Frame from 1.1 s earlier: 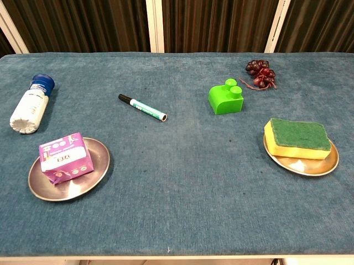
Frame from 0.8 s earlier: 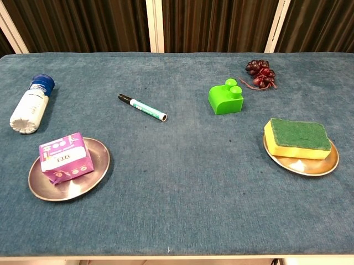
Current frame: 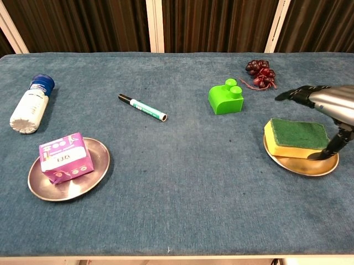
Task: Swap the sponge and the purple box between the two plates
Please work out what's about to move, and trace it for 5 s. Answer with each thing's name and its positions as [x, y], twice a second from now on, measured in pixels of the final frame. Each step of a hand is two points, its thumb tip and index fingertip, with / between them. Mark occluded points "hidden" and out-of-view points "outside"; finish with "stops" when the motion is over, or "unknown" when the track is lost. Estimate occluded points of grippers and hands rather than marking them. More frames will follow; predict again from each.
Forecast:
green and yellow sponge: [297, 139] [303, 137] [271, 112] [190, 124] [178, 132] stops
purple box: [66, 158] [66, 158] [66, 158] [66, 158] [66, 158] [66, 158] [66, 158] [69, 158] [112, 151] [187, 170] [216, 184]
left hand: outside outside outside outside outside outside [48, 176]/[65, 109] [68, 178]/[77, 134] [110, 173]/[116, 126] [187, 192]/[193, 146] [217, 203]/[232, 140]
right hand: [309, 157]/[277, 99] [306, 152]/[292, 118] [275, 129]/[265, 91] [193, 139]/[181, 105] [194, 147]/[163, 87] outside outside outside outside outside outside

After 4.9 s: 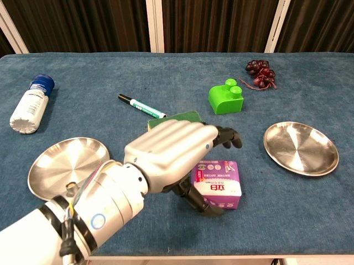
green and yellow sponge: [178, 132] [178, 132] [178, 132] [177, 132] [173, 123] [91, 143] [72, 153] [71, 156] stops
purple box: [216, 184] [216, 184] [216, 184] [216, 184] [216, 184] [216, 184] [216, 184] [216, 184] [216, 184] [233, 159] [273, 123]
marker with black cap: [143, 108] [143, 108] [143, 108] [146, 100] [159, 86] [162, 81] stops
left hand: [222, 212]/[239, 146] [188, 148]/[191, 100] [174, 151]/[176, 107] [169, 149]/[169, 117] [164, 141]/[165, 108] [78, 162]/[86, 126] [39, 176]/[62, 120] [22, 179]/[51, 110] outside outside outside
right hand: outside outside outside outside outside outside outside [302, 177]/[272, 107] [228, 210]/[194, 148] [228, 179]/[210, 138] [265, 141]/[253, 102]

